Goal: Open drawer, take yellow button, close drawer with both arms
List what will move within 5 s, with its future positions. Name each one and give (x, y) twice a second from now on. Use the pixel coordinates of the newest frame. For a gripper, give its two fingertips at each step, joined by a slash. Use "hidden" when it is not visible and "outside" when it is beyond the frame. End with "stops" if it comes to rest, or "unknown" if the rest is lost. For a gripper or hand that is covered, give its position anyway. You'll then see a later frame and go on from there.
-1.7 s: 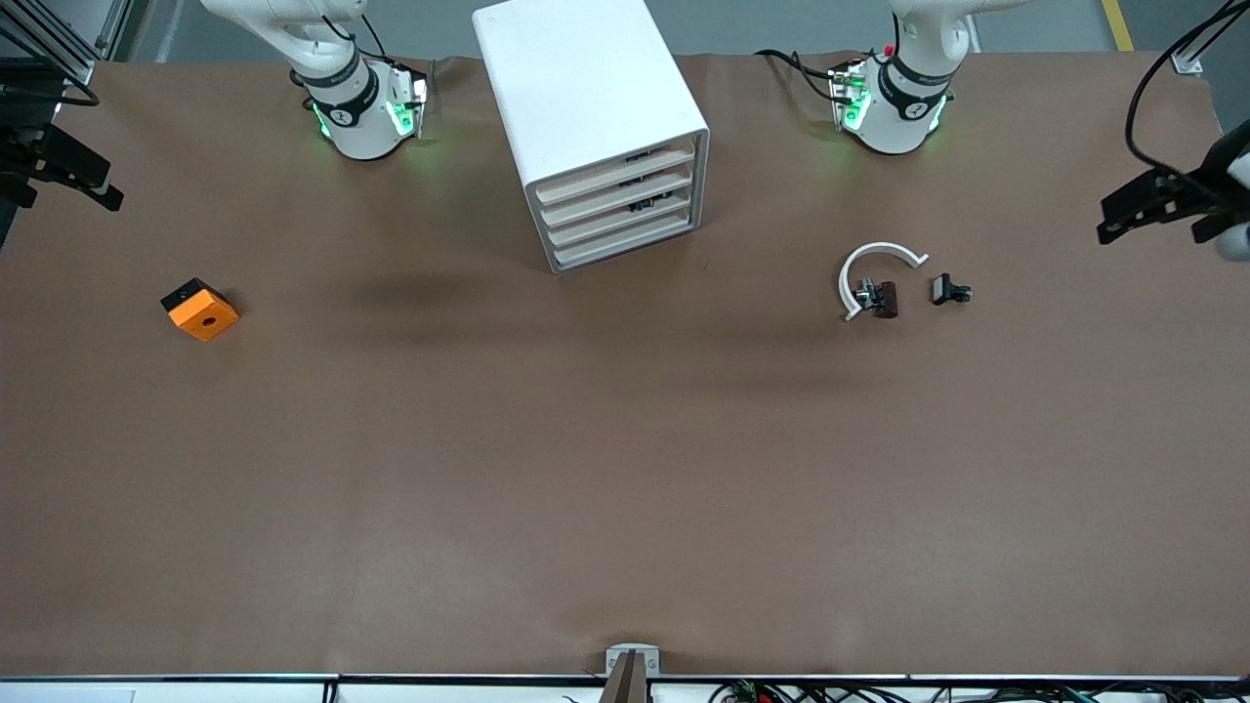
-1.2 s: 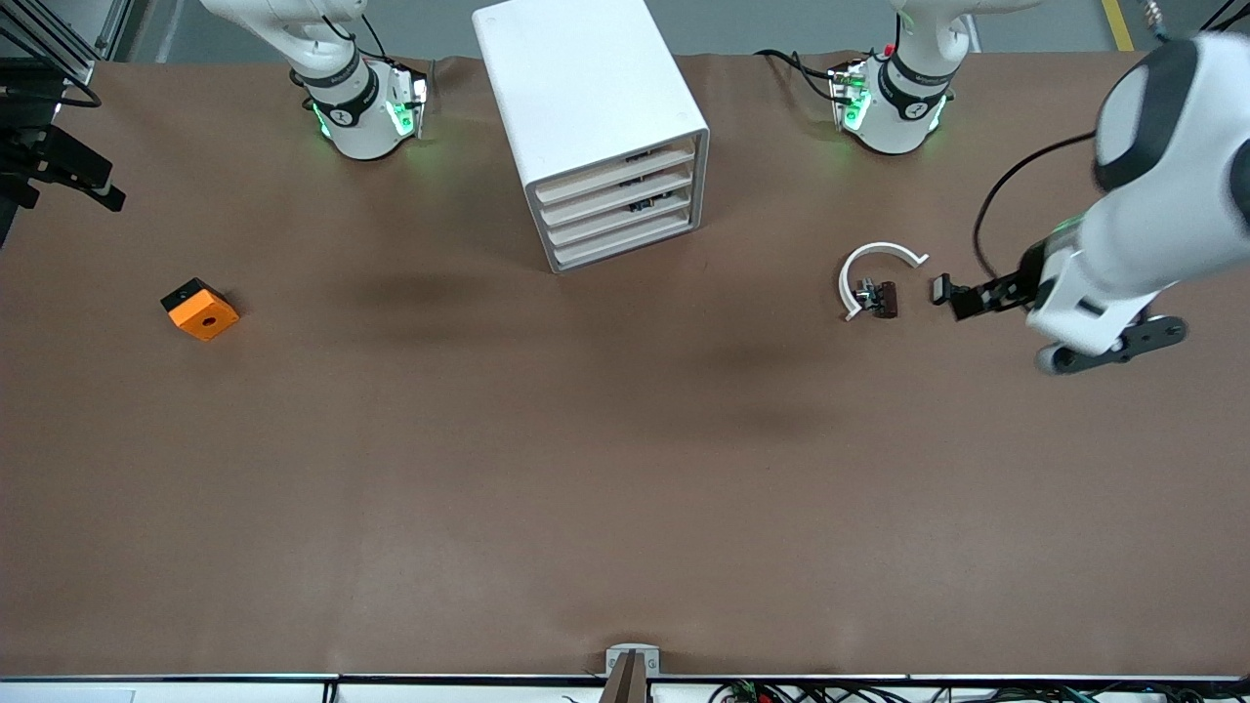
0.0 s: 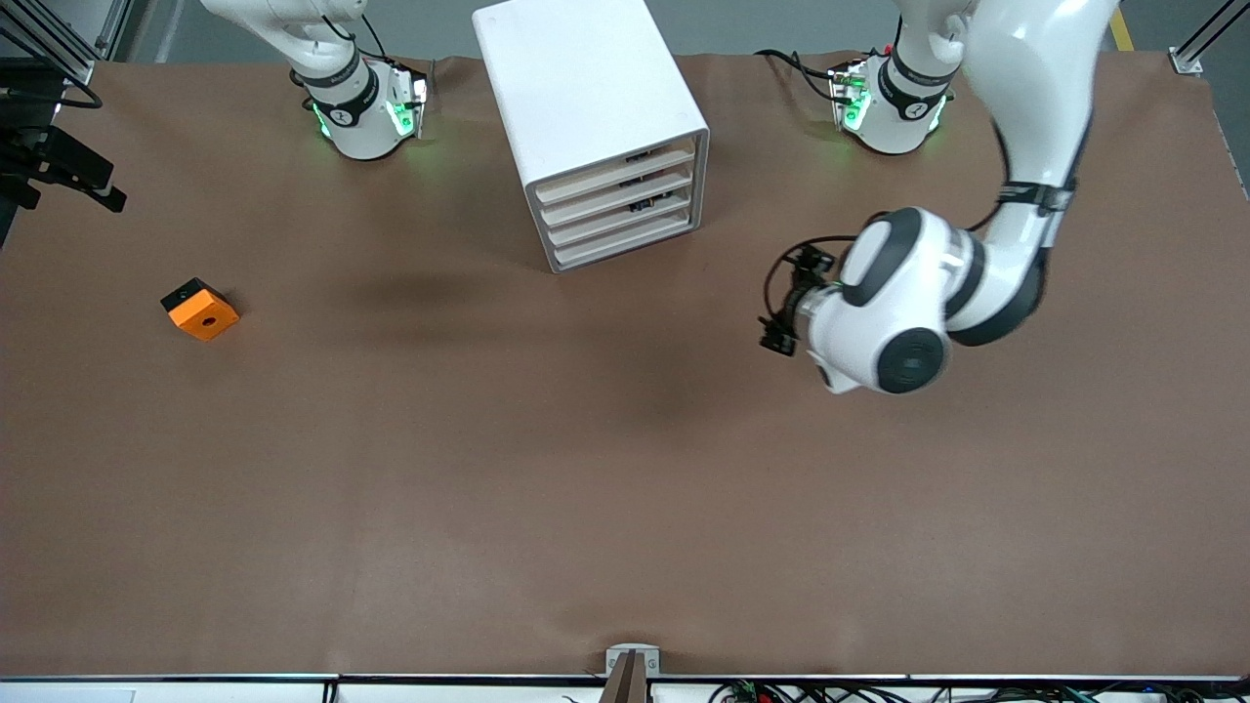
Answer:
white drawer: (602, 127) (602, 127) (602, 127) (602, 127) (602, 127) (602, 127) (602, 127) (602, 127) (602, 129) (607, 142) (617, 172)
robot's left gripper: (761, 316)/(784, 261) (689, 275)/(704, 222) (663, 256)/(668, 207) (640, 228)/(645, 184) (624, 204)/(623, 181) (626, 201)/(622, 179) (632, 190)/(627, 169) (624, 170)/(621, 157) (623, 165)/(622, 161) (631, 183)/(630, 179) (643, 220)/(642, 216)

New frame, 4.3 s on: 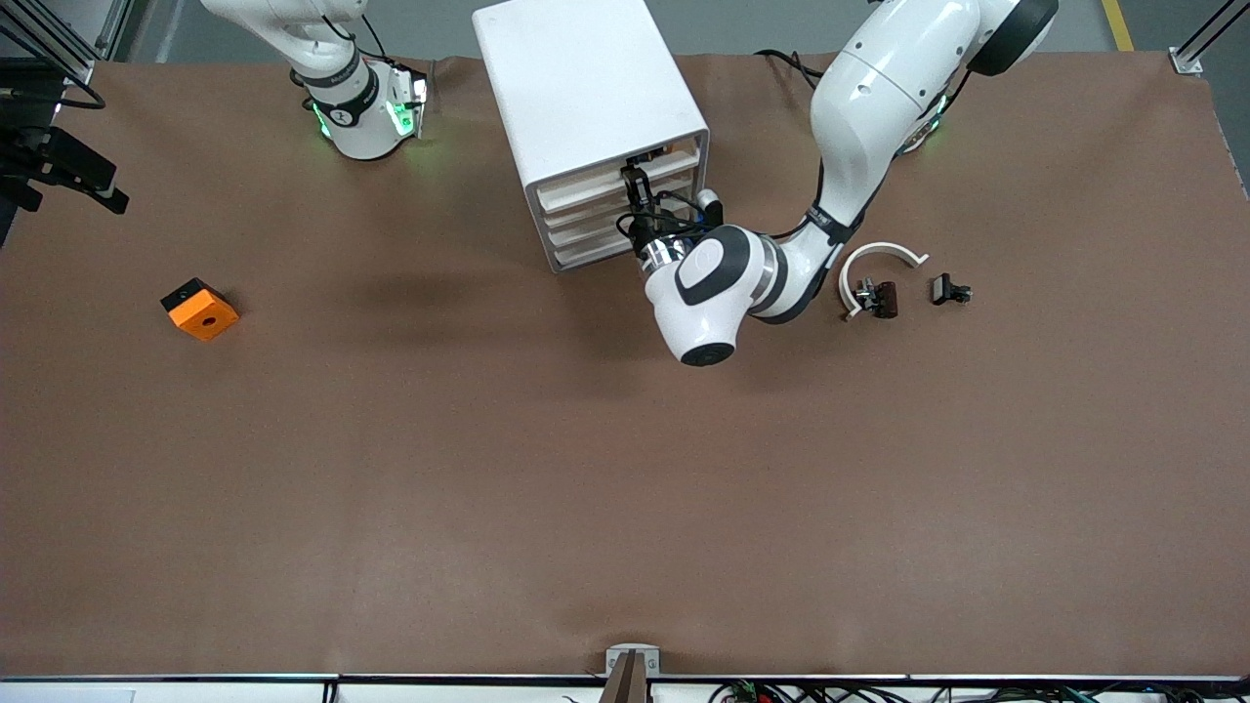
white drawer: (603, 131) (613, 160) (623, 190) (625, 200) stops
robot's left gripper: (626, 172)/(625, 167) (639, 205)/(638, 201) (646, 237)/(644, 231) (659, 287)/(648, 256) (715, 352)/(703, 303) (796, 390)/(794, 328) (865, 412)/(879, 348) (921, 407)/(958, 352) (1024, 366)/(1082, 329) (1074, 327)/(1144, 307) (1082, 298)/(1160, 286)
robot's right gripper: (43, 205)/(124, 207) (39, 203)/(119, 206) (61, 214)/(138, 216) (106, 247)/(178, 245) (202, 225)/(267, 245) (260, 206)/(317, 243) (408, 174)/(449, 226) (543, 182)/(571, 239) (616, 190)/(639, 246) (636, 190)/(658, 244) (653, 204)/(671, 246)

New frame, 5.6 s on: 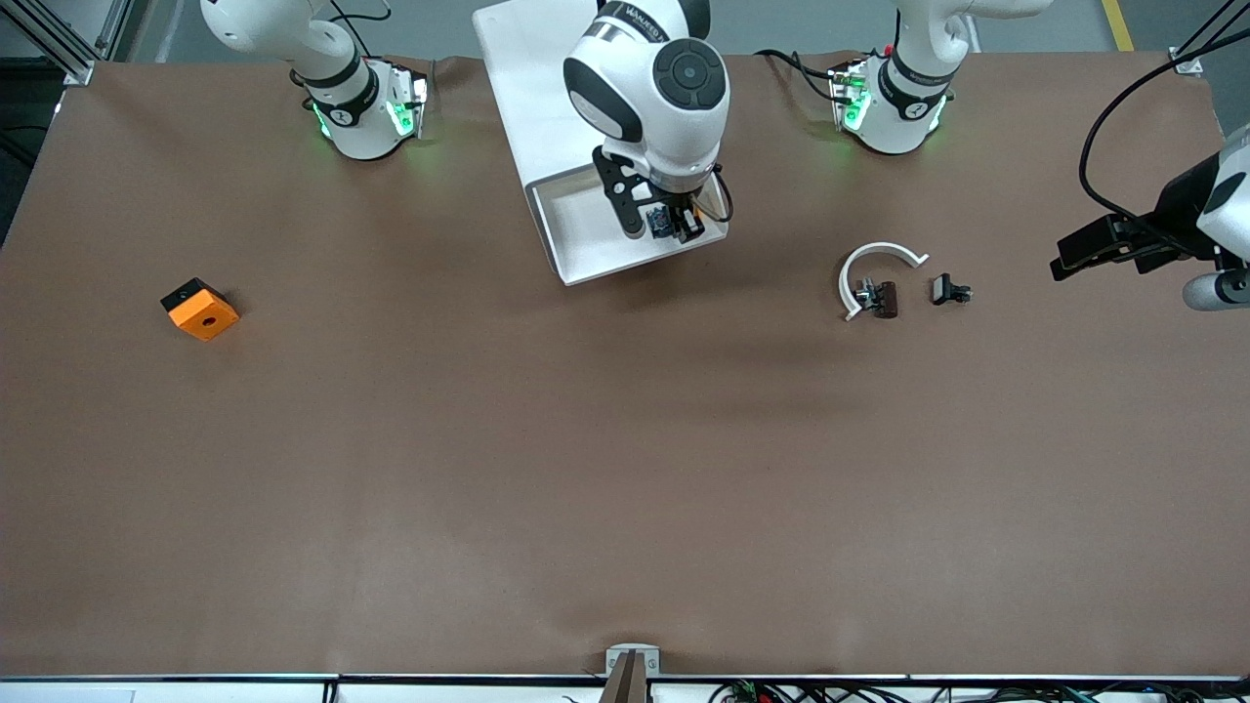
white drawer: (627, 203) (627, 203) (627, 203) (627, 203) (627, 203) (627, 203) (627, 203) (627, 203) (620, 183) (608, 148) (605, 138)
yellow button with black body: (674, 217) (674, 217) (674, 217) (665, 227) (655, 237) (561, 261) (459, 286) (364, 328) (300, 363) (245, 378) (246, 380)
robot's left gripper: (1056, 274)/(1134, 266) (1037, 275)/(1112, 269) (1033, 275)/(1111, 269) (997, 284)/(1074, 280) (925, 302)/(996, 288) (836, 335)/(902, 328) (735, 319)/(797, 315) (657, 296)/(713, 286) (637, 260)/(691, 250) (619, 215)/(672, 209) (613, 204)/(666, 199)
robot's right gripper: (662, 197)/(678, 232) (664, 196)/(679, 228) (663, 204)/(675, 228) (664, 208)/(676, 229) (647, 229)/(663, 249) (557, 253)/(581, 268) (450, 279)/(478, 289) (351, 331)/(379, 338) (285, 366)/(310, 373) (232, 380)/(256, 385) (239, 377)/(262, 381)

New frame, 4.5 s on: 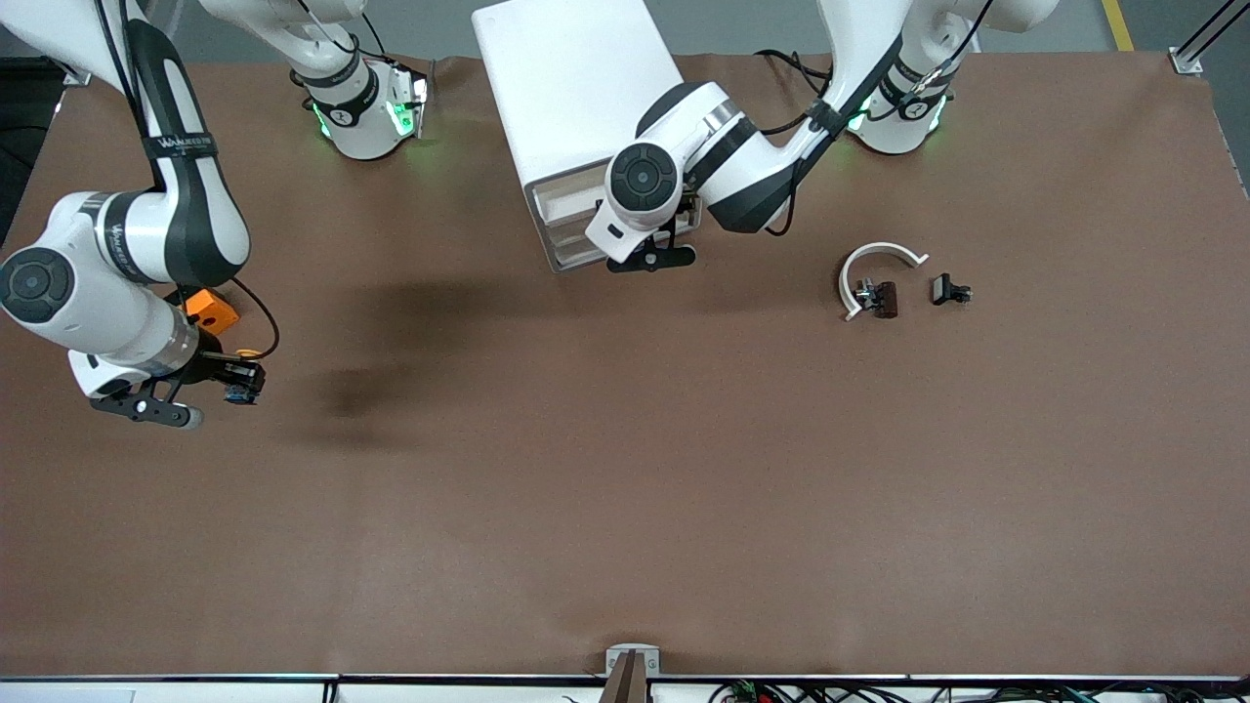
robot's left gripper: (618, 214)/(671, 208) (613, 204)/(666, 199) (611, 225)/(665, 217) (704, 340)/(760, 321) (807, 404)/(865, 378) (911, 429)/(975, 411) (955, 411)/(1022, 390) (959, 390)/(1016, 355) (867, 374)/(899, 318) (866, 365)/(906, 312) (929, 341)/(982, 296)
robot's right gripper: (232, 380)/(256, 385) (239, 377)/(261, 381) (238, 380)/(259, 383) (243, 383)/(264, 387) (243, 388)/(263, 393) (247, 391)/(267, 395) (241, 394)/(271, 402) (219, 388)/(268, 401) (180, 362)/(236, 373) (117, 313)/(185, 321) (44, 297)/(123, 304)

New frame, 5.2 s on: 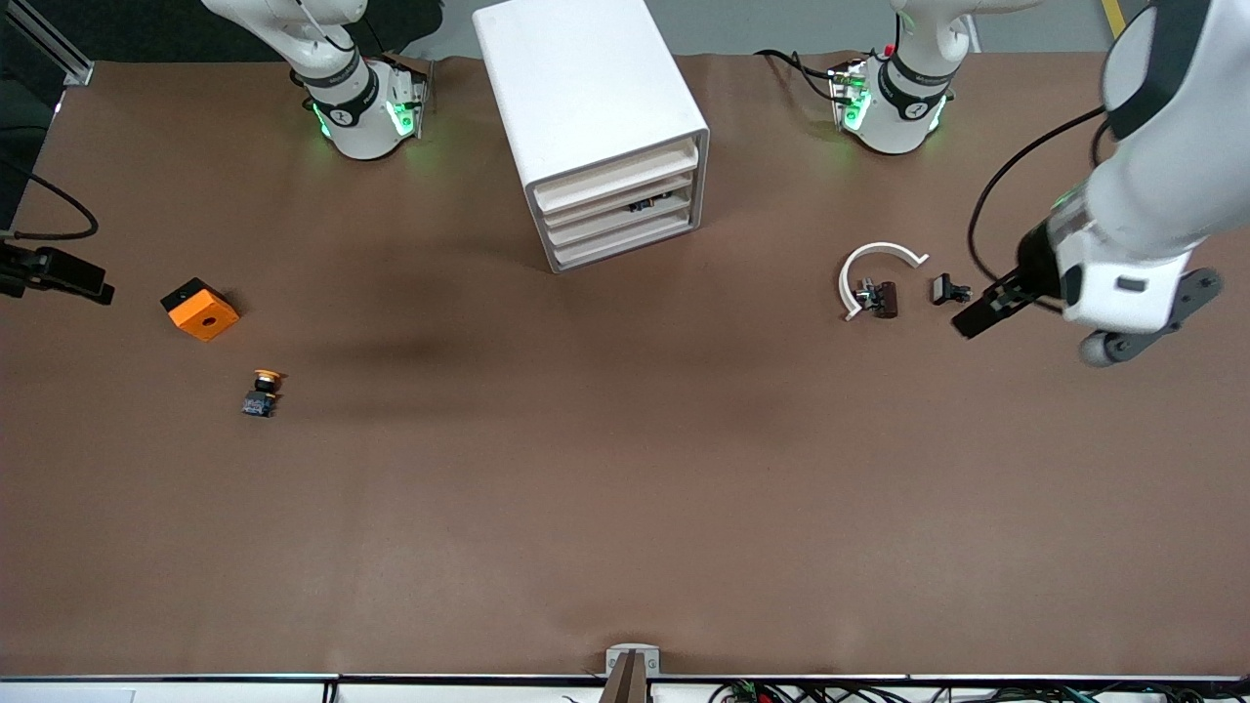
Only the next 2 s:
robot's left gripper: (959, 328)/(1016, 286) (1042, 269)/(1118, 243) (1081, 224)/(1170, 214) (1058, 216)/(1146, 209) (1067, 218)/(1154, 209)
robot's right gripper: (26, 290)/(108, 297) (26, 246)/(106, 259) outside/(82, 211) (15, 192)/(101, 195) (18, 183)/(102, 187)

